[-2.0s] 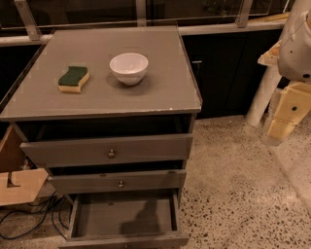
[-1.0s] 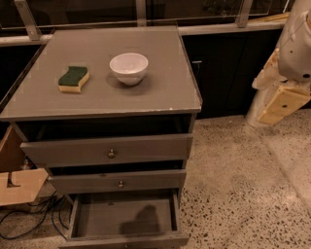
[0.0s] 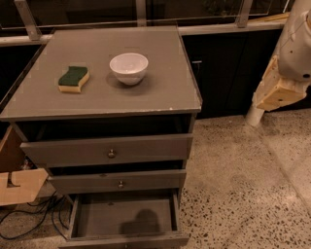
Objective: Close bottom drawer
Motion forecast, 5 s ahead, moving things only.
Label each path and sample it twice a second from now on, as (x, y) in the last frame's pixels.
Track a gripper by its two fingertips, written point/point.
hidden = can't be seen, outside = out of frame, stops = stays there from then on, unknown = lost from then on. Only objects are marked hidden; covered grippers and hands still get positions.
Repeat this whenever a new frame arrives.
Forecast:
robot gripper: (253, 100)/(253, 106) (250, 108)/(250, 114) (237, 138)/(237, 144) (227, 163)/(227, 169) (227, 168)/(228, 174) (218, 183)/(219, 189) (200, 208)/(201, 213) (197, 220)/(198, 225) (194, 231)/(195, 236) (181, 234)/(181, 239) (175, 232)/(176, 237)

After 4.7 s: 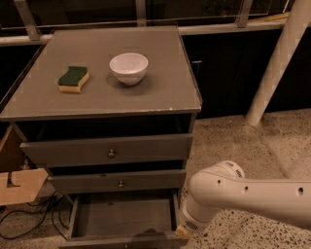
robot gripper: (175, 229)/(176, 234) (176, 234)/(177, 239) (175, 238)/(176, 243) (174, 242)/(175, 246) (173, 246)/(173, 247) (170, 247)/(171, 247) (167, 247)/(168, 247) (164, 247)/(166, 247) (159, 243)/(161, 247) (158, 242)/(160, 246) (155, 240)/(157, 244)

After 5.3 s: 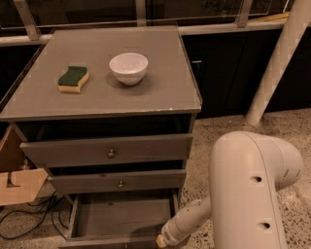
gray wooden drawer with metal knob: (124, 221) (124, 221) (124, 221) (124, 220) (124, 219) (124, 214) (124, 212) (124, 212) (124, 211) (124, 209) (124, 208)
robot gripper: (155, 240)/(157, 244) (156, 246)/(158, 247) (154, 247)/(156, 247) (153, 245)/(155, 247) (149, 242)/(151, 245) (147, 237)/(148, 240) (146, 235)/(148, 239) (152, 233)/(142, 246) (153, 232)/(140, 247) (151, 231)/(142, 245) (150, 230)/(143, 244)

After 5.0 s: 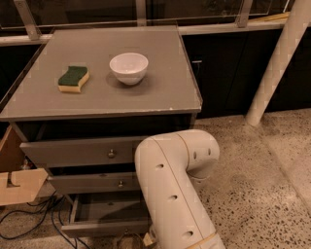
gray wooden drawer with metal knob: (124, 208) (124, 208) (124, 206) (124, 205) (124, 205) (124, 204) (124, 199) stops
robot gripper: (150, 230)/(143, 244) (145, 234)/(147, 238) (143, 229)/(145, 232) (140, 224)/(142, 228) (141, 224)/(141, 228) (145, 221)/(137, 231) (154, 214)/(128, 238) (151, 215)/(131, 236) (144, 220)/(138, 229) (142, 221)/(142, 225) (138, 219)/(139, 222)

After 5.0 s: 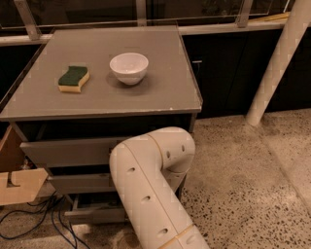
robot gripper: (138, 219)/(139, 222) (135, 216)/(136, 219) (134, 215)/(135, 218) (138, 212)/(131, 221) (142, 209)/(127, 224) (144, 207)/(125, 226) (142, 209)/(126, 224) (136, 213)/(133, 219) (132, 214)/(133, 217) (130, 212)/(131, 215) (128, 211)/(129, 213)

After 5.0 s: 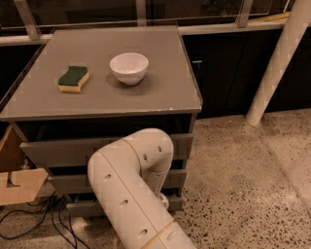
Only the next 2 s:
robot gripper: (128, 211)/(129, 213) (126, 209)/(128, 212) (125, 207)/(126, 210) stops

